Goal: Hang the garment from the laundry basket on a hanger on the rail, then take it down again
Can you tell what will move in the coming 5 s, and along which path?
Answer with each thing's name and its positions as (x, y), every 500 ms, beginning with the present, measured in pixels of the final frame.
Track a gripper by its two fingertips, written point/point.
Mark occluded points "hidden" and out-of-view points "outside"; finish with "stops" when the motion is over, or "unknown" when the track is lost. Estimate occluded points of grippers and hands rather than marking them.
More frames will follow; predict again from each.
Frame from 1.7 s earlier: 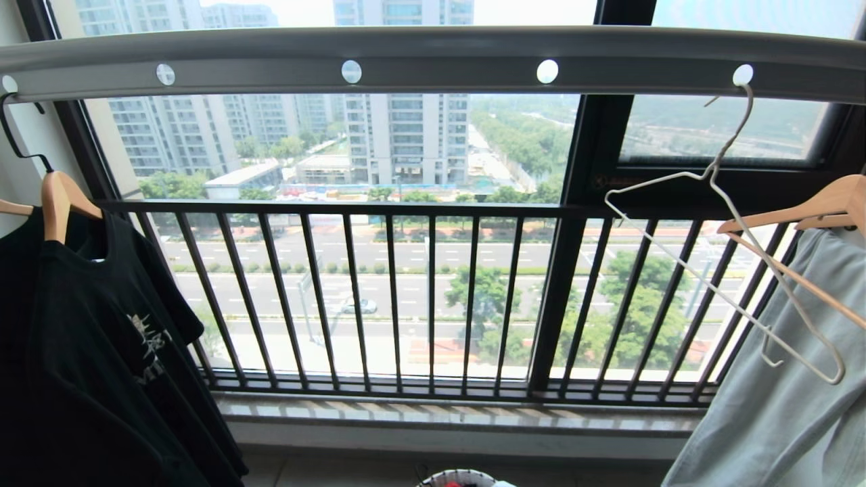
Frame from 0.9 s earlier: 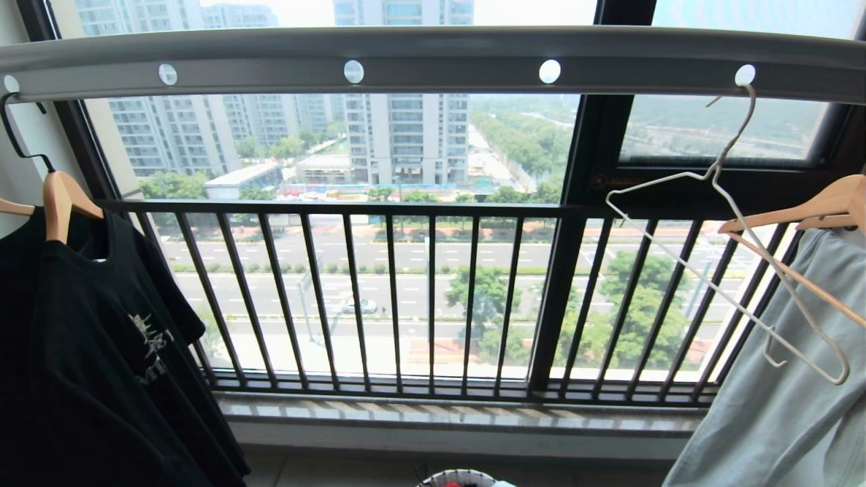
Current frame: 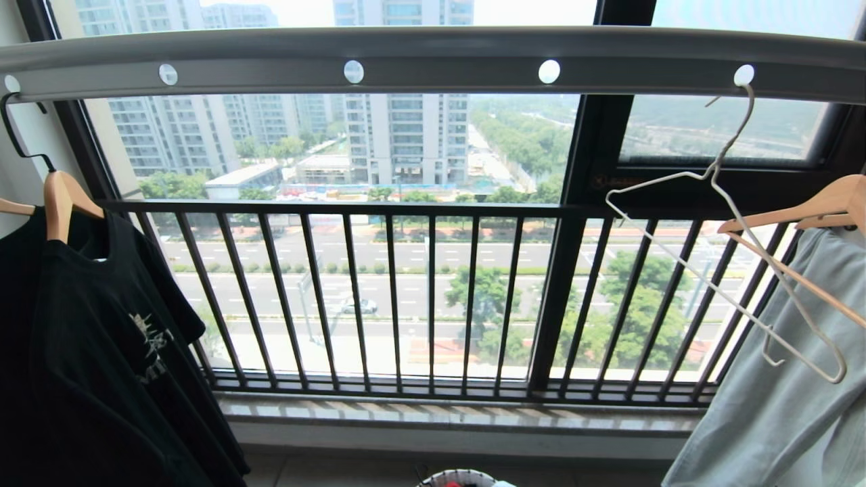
robot's right gripper: outside outside outside outside outside outside (827, 272)/outside (760, 261)/(824, 234) (721, 267)/(786, 241) (692, 280)/(759, 254) (675, 278)/(741, 254)

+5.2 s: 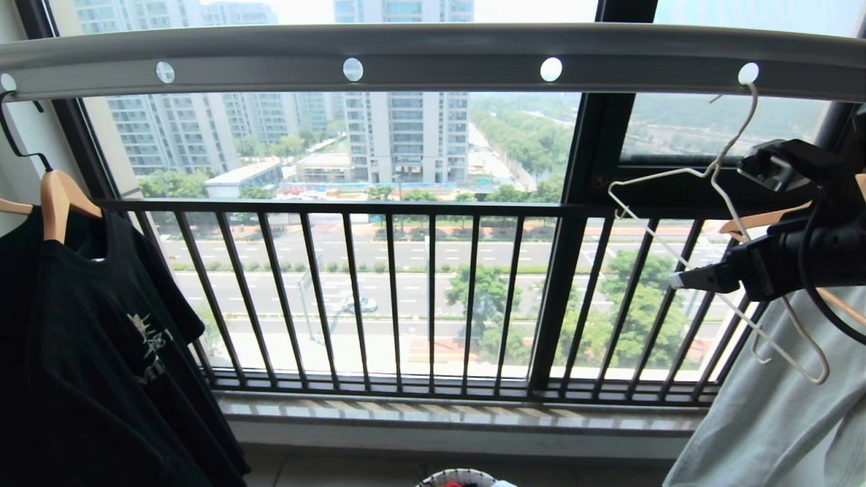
white wire hanger: (721, 239) (725, 233) (729, 227) (751, 234) (769, 229) (790, 237) (801, 247) (735, 275) (669, 303) (622, 329) (617, 336)
robot's right gripper: (671, 279)/(737, 254) (672, 279)/(727, 258) (698, 271)/(708, 268) (705, 273)/(715, 269) (724, 269)/(734, 265) (749, 268)/(759, 263) (774, 296)/(781, 289) (769, 405)/(764, 391) (684, 430)/(676, 412) (639, 441)/(631, 423) (634, 448)/(627, 431)

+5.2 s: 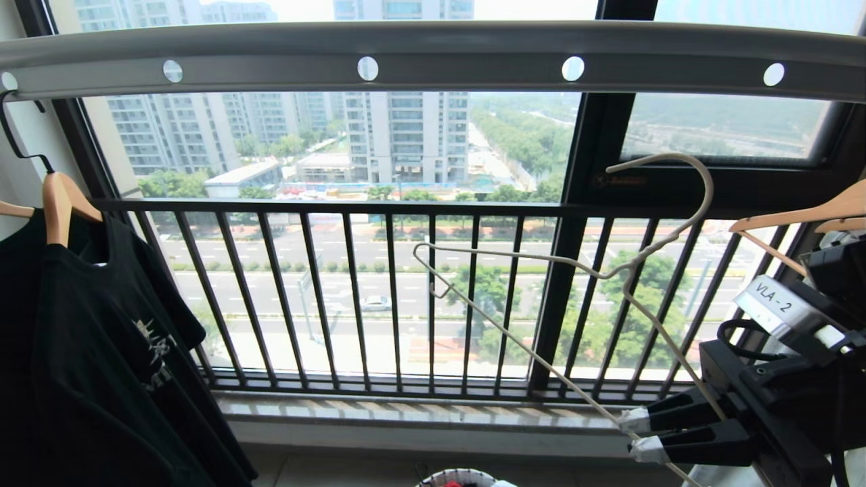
white wire hanger: (616, 334) (616, 335) (618, 333) (621, 331) (624, 326) (626, 321) (628, 321) (630, 321) (631, 321) (633, 327) (637, 335)
red shirt: (452, 486) (452, 486) (451, 486) (451, 486) (450, 486) (449, 486) (448, 486) (448, 480) (448, 465) (448, 456) (448, 455)
robot's right gripper: (630, 443)/(623, 425) (629, 443)/(622, 426) (629, 443)/(623, 426) (632, 435)/(626, 418) (634, 433)/(628, 416) (632, 424)/(626, 408) (633, 426)/(627, 410) (635, 428)/(629, 412) (637, 428)/(631, 411) (640, 429)/(634, 412) (643, 438)/(638, 422)

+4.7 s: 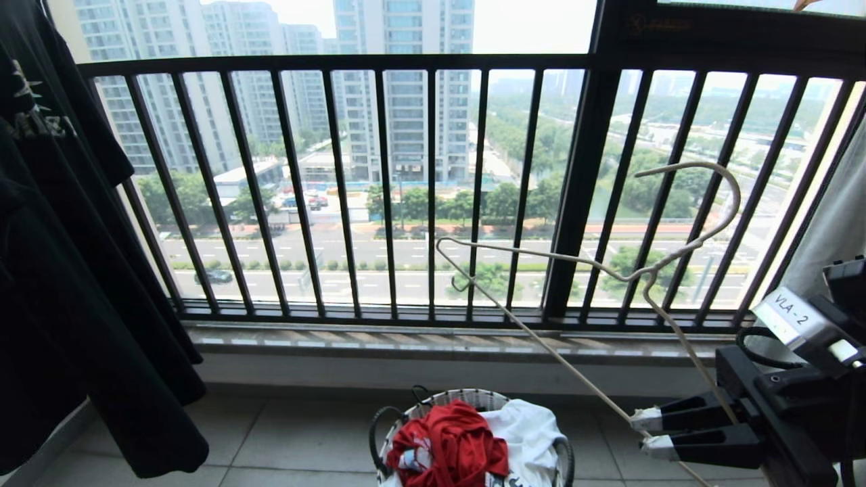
white wire hanger: (635, 334) (638, 335) (649, 327) (662, 315) (677, 304) (685, 296) (686, 290) (685, 288) (693, 272) (699, 264) (694, 261)
red shirt: (448, 455) (448, 455) (448, 455) (448, 455) (448, 450) (448, 439) (448, 429) (449, 420) (450, 412) (452, 405) (452, 403)
robot's right gripper: (641, 439)/(636, 422) (644, 440)/(638, 423) (647, 431)/(642, 415) (660, 419)/(655, 403) (670, 415)/(665, 398) (675, 409)/(670, 392) (672, 399)/(669, 383) (671, 395)/(668, 380) (670, 375)/(667, 361) (674, 370)/(672, 356) (666, 359)/(664, 347)

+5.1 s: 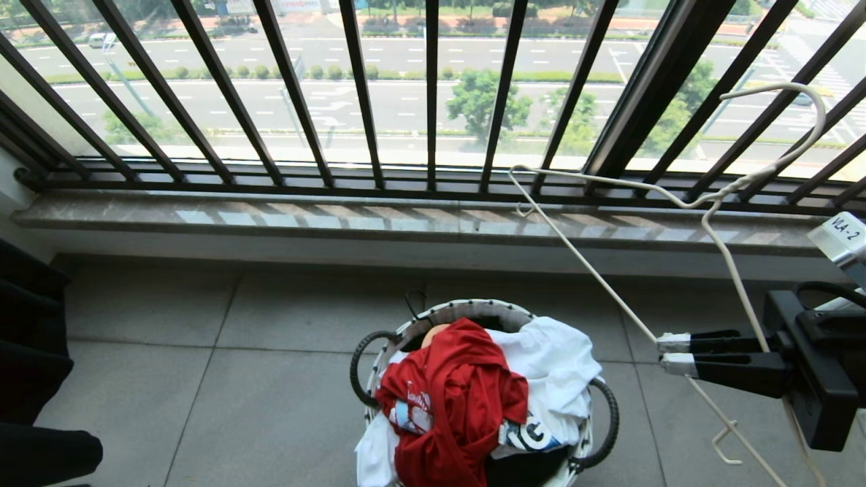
white wire hanger: (693, 261) (698, 255) (709, 247) (730, 235) (751, 223) (754, 222) (756, 221) (756, 221) (753, 221) stops
robot's left gripper: outside outside (22, 470)/(26, 471) (192, 375)/(194, 375) (358, 328)/(360, 328) (415, 341)/(417, 342) (403, 359)/(438, 369) (409, 368)/(460, 386) (404, 375)/(460, 397) (411, 388)/(436, 397) (405, 401)/(407, 401)
robot's right gripper: (666, 358)/(664, 346) (668, 354)/(666, 342) (676, 351)/(673, 338) (692, 336)/(690, 323) (704, 303)/(704, 293) (701, 297)/(701, 289) (700, 297)/(700, 290) stops

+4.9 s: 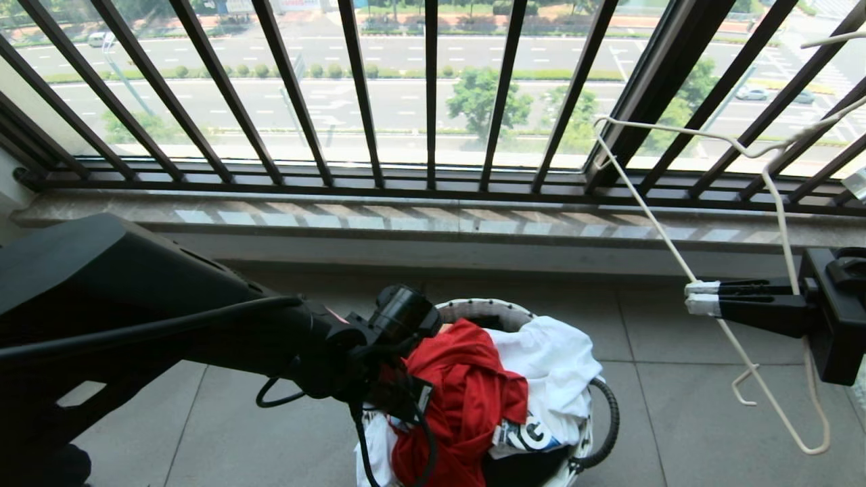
red shirt: (453, 406) (448, 416) (444, 426) (437, 429) (431, 423) (421, 417) stops
robot's left gripper: (410, 399)/(412, 400) (388, 445)/(390, 446) outside outside (335, 457)/(338, 458) (300, 423)/(302, 423) (294, 389)/(297, 390) (304, 393)/(318, 396) (288, 390)/(333, 403) (342, 362)/(345, 364) (377, 348)/(378, 351)

